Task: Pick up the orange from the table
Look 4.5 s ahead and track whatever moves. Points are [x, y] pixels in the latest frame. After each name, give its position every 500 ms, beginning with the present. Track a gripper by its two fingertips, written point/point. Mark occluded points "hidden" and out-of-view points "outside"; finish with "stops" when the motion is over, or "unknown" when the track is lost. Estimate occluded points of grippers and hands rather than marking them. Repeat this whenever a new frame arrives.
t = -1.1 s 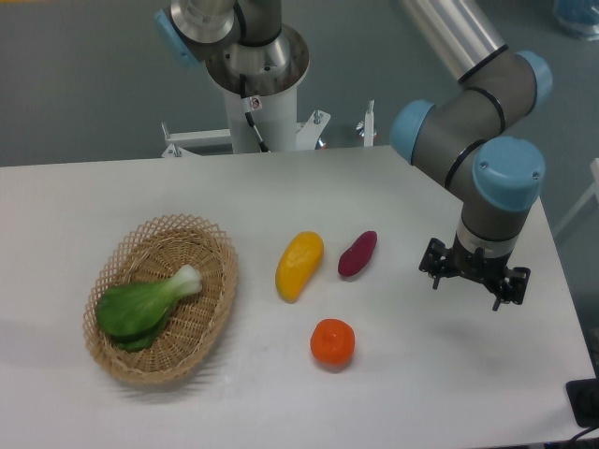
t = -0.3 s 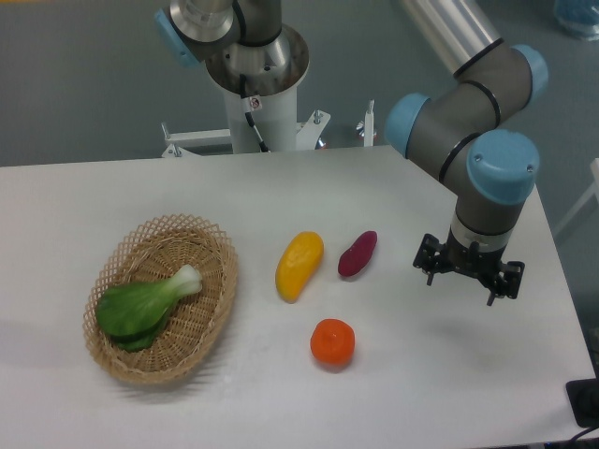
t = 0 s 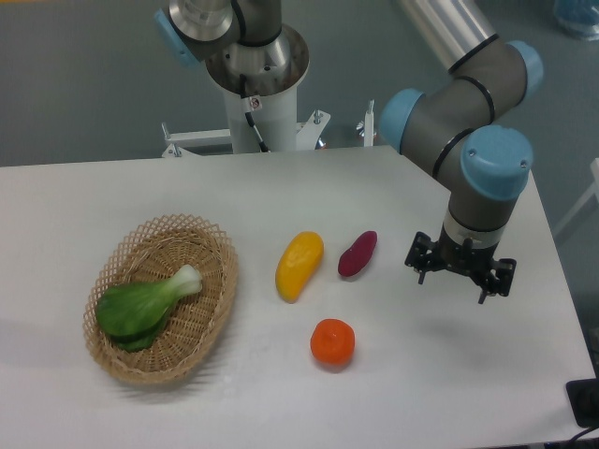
orange: [332, 342] [332, 342] [332, 342] [332, 342] [332, 342] [332, 342] [330, 342] [344, 341] [385, 326] [411, 307]
gripper: [480, 296]/[425, 279] [455, 306]/[401, 287] [417, 322]/[365, 302] [376, 339]/[327, 318] [363, 347]/[316, 327] [355, 348]/[308, 328] [351, 347]/[313, 331] [356, 346]/[322, 332] [403, 331]/[365, 316] [438, 311]/[397, 293]

